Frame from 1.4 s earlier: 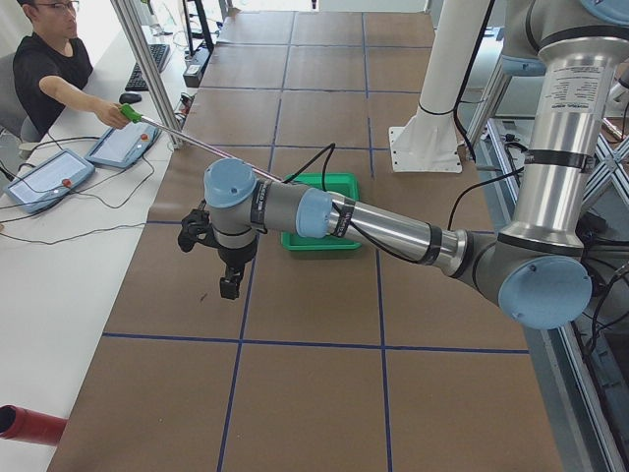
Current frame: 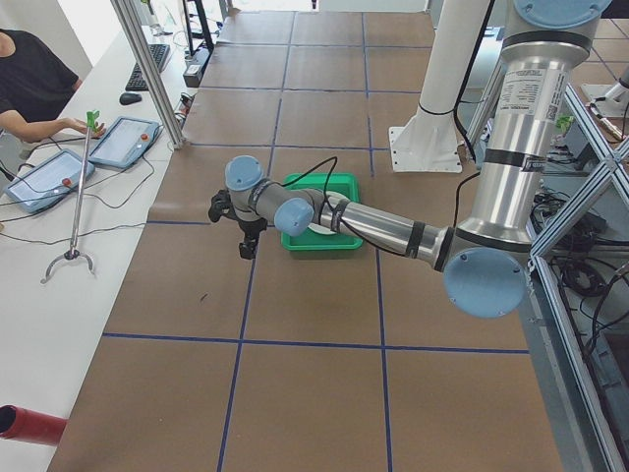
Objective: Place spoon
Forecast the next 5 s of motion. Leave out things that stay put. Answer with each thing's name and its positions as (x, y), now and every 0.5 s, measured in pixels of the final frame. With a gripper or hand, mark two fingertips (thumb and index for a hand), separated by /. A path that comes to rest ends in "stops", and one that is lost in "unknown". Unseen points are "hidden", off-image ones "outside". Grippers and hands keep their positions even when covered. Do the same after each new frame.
yellow plastic spoon: hidden (330, 209) (330, 209) (330, 209) (330, 209) (330, 209) (330, 209) (330, 209) (322, 192) (313, 176) (313, 181)
reacher tool with green handle: (80, 195) (80, 194) (80, 193) (80, 192) (81, 192) (78, 191) (75, 191) (76, 189) (80, 184) (84, 181) (86, 182)
black robot gripper: (245, 260)/(249, 258) (283, 222)/(287, 220) (298, 216)/(301, 214) (309, 216)/(312, 213) (320, 215)/(323, 212) (323, 215)/(326, 212) (325, 215)/(328, 212) (328, 214)/(330, 211) (321, 197)/(322, 194) (314, 180)/(314, 177) (314, 185)/(314, 182)
human hand on the left: (90, 126)/(97, 131) (90, 125)/(97, 130) (90, 124)/(96, 129) (89, 122)/(95, 128) (88, 121)/(94, 127) (83, 121)/(89, 126) (77, 120)/(83, 126) (77, 119)/(83, 125) (84, 118)/(88, 125) (90, 118)/(93, 126) (92, 119)/(96, 126)
human hand on the right: (100, 125)/(104, 131) (101, 124)/(105, 131) (101, 123)/(105, 129) (101, 121)/(106, 128) (101, 120)/(106, 126) (97, 118)/(102, 123) (92, 116)/(97, 121) (89, 116)/(97, 122) (91, 117)/(99, 121) stops

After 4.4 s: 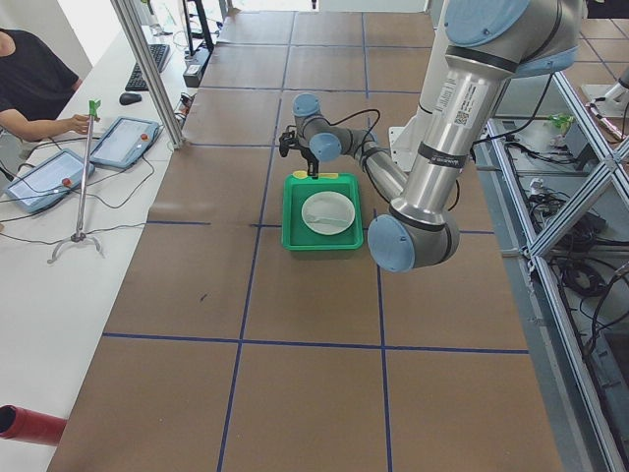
yellow plastic spoon: (313, 175) (313, 181) (314, 185) stops
black robot gripper: (314, 179)/(314, 176) (314, 184)/(314, 182) (314, 188)/(314, 185) (312, 190)/(312, 186) (283, 195)/(284, 191) (249, 201)/(251, 198) (235, 218)/(239, 215) (225, 237)/(231, 235) (221, 245)/(227, 243) stops
human hand on the left: (89, 118)/(92, 126) (92, 119)/(96, 126) (87, 119)/(94, 126) (78, 120)/(89, 127) (77, 116)/(85, 123) stops

